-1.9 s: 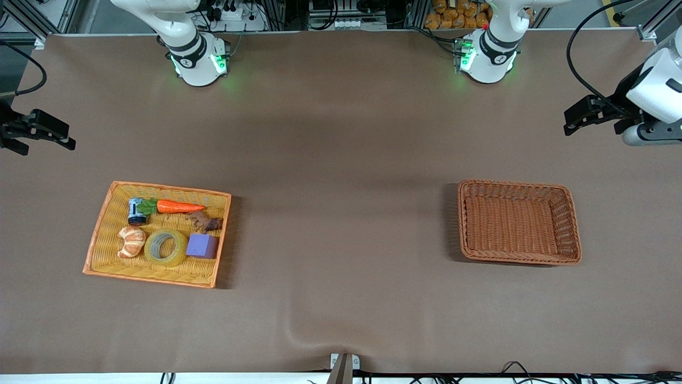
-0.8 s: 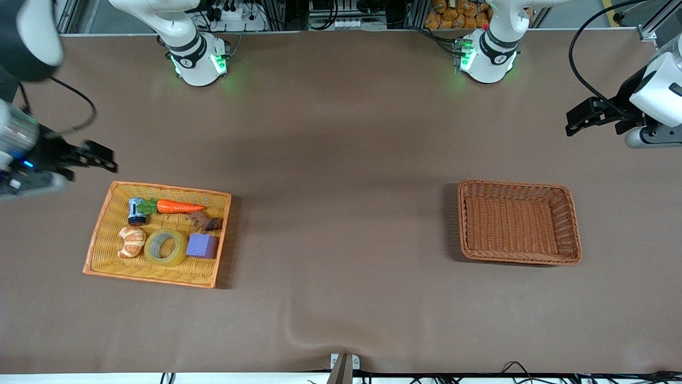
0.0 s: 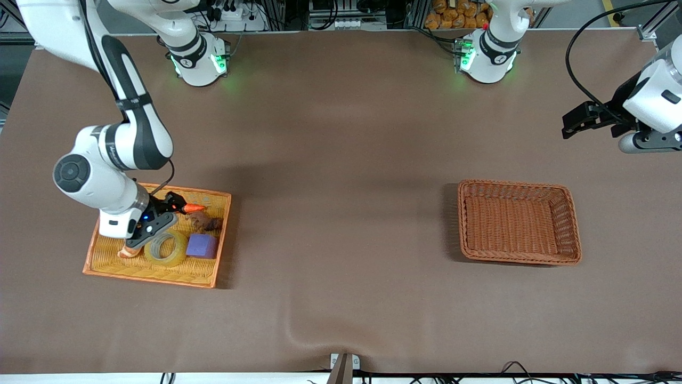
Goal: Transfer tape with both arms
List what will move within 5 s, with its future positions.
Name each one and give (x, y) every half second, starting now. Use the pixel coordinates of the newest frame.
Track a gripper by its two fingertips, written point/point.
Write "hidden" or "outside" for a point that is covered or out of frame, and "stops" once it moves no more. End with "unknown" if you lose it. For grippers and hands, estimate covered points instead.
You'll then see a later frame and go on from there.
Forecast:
yellow tape roll: (166, 247) (166, 247) (166, 247) (160, 246) (190, 231) (302, 188) (345, 184) stops
robot's left gripper: (565, 135)/(610, 133) (555, 136)/(600, 135) (555, 136)/(600, 135) (552, 135)/(597, 135) (544, 140)/(588, 141) (503, 158)/(545, 159) (467, 196)/(505, 197) (442, 207)/(477, 210) (399, 198)/(432, 201) (355, 185)/(384, 186) (350, 183)/(377, 185)
robot's right gripper: (155, 231)/(182, 212) (163, 235)/(184, 214) (173, 238)/(182, 228) (163, 234)/(168, 228) (203, 223)/(209, 217) (319, 179)/(326, 175) (358, 180)/(364, 177) (334, 189)/(356, 183) (251, 200)/(286, 197) (143, 186)/(180, 187) (51, 158)/(91, 154)

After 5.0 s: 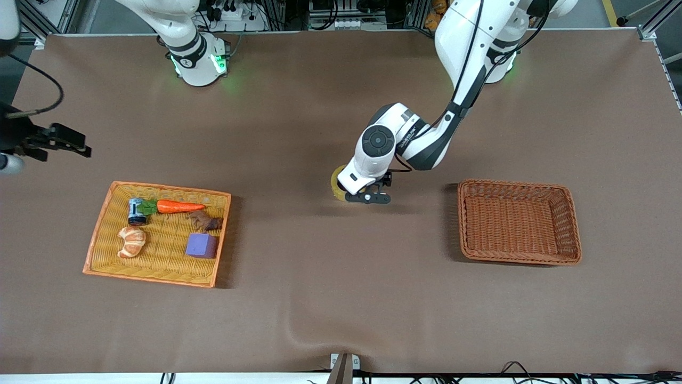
yellow tape roll: (348, 182) (350, 185) (359, 192) (431, 206) (498, 215) (508, 220) stops
robot's left gripper: (350, 183)/(377, 185) (353, 180)/(368, 182) (361, 186)/(367, 187) (448, 209)/(456, 210) (515, 217)/(522, 219) (518, 228)/(540, 233) (567, 214)/(605, 222) (594, 203)/(633, 209) (611, 165)/(653, 165) (587, 138)/(631, 138) (583, 130)/(625, 130)
robot's right gripper: (49, 157)/(89, 153) (45, 151)/(84, 148) (42, 140)/(84, 137) (38, 137)/(80, 135) (36, 141)/(79, 139) (35, 145)/(77, 143) stops

